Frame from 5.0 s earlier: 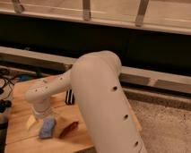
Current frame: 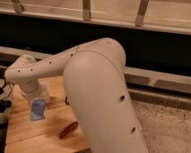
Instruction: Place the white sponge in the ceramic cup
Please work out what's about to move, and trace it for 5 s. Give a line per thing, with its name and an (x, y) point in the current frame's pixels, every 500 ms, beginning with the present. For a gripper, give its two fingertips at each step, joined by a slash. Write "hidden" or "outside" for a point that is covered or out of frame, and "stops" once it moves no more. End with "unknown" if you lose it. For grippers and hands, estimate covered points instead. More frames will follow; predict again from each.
blue-gray sponge: (38, 110) (40, 105) (43, 100) (46, 95) (46, 93) (45, 93) (44, 91) (42, 86) (39, 84) (39, 85) (41, 87)
robot's right gripper: (35, 105)/(41, 102) (38, 106)/(43, 103) (39, 105)/(42, 104) (45, 92)/(48, 91) (47, 86)/(50, 85) (43, 88)/(46, 87) (45, 89)/(47, 88) (41, 79)/(44, 78) (39, 75)/(41, 75) (39, 79)/(41, 78) (40, 81)/(43, 80)

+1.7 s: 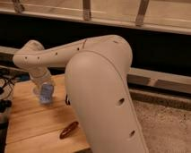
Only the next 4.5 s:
blue-gray sponge: (47, 93) (46, 93) (45, 93) (44, 90) (40, 82) (39, 84) (40, 85) (42, 87) stops
robot's right gripper: (46, 89)/(48, 88) (45, 88)/(47, 86) (44, 88)/(47, 87) (44, 86)/(46, 85) (39, 76)/(42, 75) (38, 78)/(41, 77) (39, 80)/(41, 79) (40, 81)/(43, 80) (42, 82)/(44, 81) (42, 83)/(44, 82)

